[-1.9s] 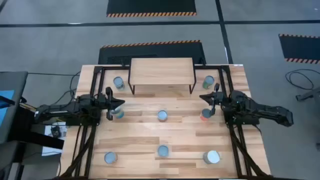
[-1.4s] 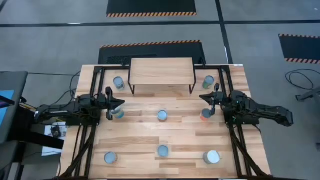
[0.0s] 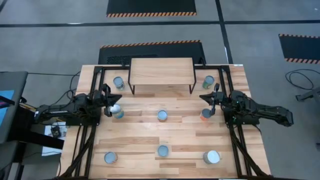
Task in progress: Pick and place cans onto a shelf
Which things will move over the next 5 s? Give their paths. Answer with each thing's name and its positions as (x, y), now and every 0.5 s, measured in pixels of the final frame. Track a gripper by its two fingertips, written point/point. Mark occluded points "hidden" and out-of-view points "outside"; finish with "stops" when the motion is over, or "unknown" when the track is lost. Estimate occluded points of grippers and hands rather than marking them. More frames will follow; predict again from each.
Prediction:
tall teal and yellow can: (118, 111) (118, 111) hidden hidden hidden hidden hidden (131, 118) hidden hidden hidden
robot's left gripper: (122, 95)/(122, 95) (130, 94)/(130, 94) (128, 110)/(128, 110) (119, 109)/(122, 113) (118, 108)/(120, 112) (117, 109)/(119, 113) (119, 111)/(120, 112) (146, 108)/(146, 108) (139, 119)/(140, 121) (136, 118)/(137, 123) (137, 119)/(137, 121)

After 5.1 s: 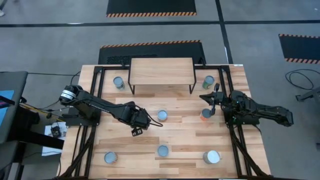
tall teal and yellow can: hidden hidden (159, 99) (154, 81) (150, 62) (142, 57) stops
robot's left gripper: (137, 118)/(137, 120) (144, 119)/(144, 119) (156, 96)/(156, 96) (147, 65)/(147, 65) (149, 59)/(149, 59) (144, 57)/(144, 57) (144, 58)/(144, 58) (145, 56)/(145, 56) stops

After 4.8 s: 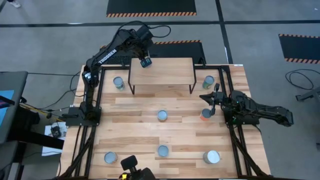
robot's left gripper: (145, 55)/(145, 55) (146, 56)/(146, 56) (147, 58)/(147, 58) (147, 57)/(147, 57) (147, 56)/(148, 57) (148, 55)/(148, 56) (153, 71)/(153, 71) (146, 89)/(146, 89) (141, 97)/(141, 97) stops
robot's right gripper: (199, 97)/(200, 95) (199, 97)/(200, 95) (199, 97)/(200, 95) (199, 97)/(200, 95) (199, 97)/(200, 95) (199, 97)/(200, 95) (199, 97)/(200, 95) (199, 97)/(200, 95) (199, 97)/(200, 95) (201, 94)/(201, 93) (199, 102)/(199, 102)

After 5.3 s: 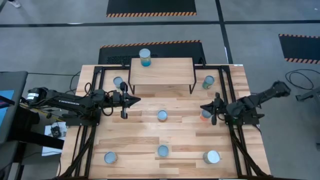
red and white can: (206, 114) (206, 114) (206, 114) (206, 114) hidden hidden (182, 103) (165, 73) (161, 60) stops
robot's right gripper: (201, 107)/(201, 107) (204, 110)/(206, 108) (202, 114)/(206, 110) (200, 114)/(204, 110) (198, 116)/(201, 112) (196, 114)/(197, 113) (179, 108)/(179, 107) (162, 75)/(162, 75) (160, 65)/(160, 64) stops

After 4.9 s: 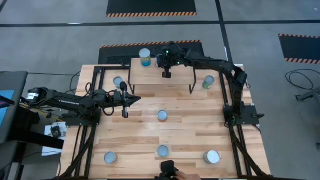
green and pink can: (208, 82) (208, 82) (208, 82) (208, 82) (208, 82) (208, 82) (208, 82) hidden hidden hidden (183, 58)
robot's right gripper: (159, 65)/(159, 64) (158, 65)/(158, 62) (159, 59)/(160, 56) (179, 60)/(179, 60) (206, 72)/(206, 71) (212, 79)/(212, 79) (206, 83)/(209, 81) (204, 84)/(207, 81) (208, 80)/(209, 80) (214, 57)/(215, 57) (188, 61)/(188, 61)

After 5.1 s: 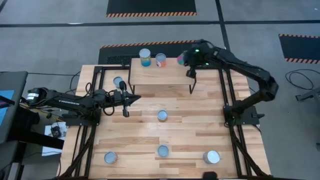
green and pink can: (183, 58) (175, 58) stops
robot's right gripper: (184, 62)/(184, 62) (174, 61)/(174, 61) (175, 61)/(175, 61) (175, 62)/(176, 61) (174, 61)/(175, 59) (174, 59)/(174, 59) (179, 78)/(179, 78) (176, 102)/(177, 102) (167, 117)/(167, 116) (164, 120)/(164, 116) (162, 120)/(162, 116)

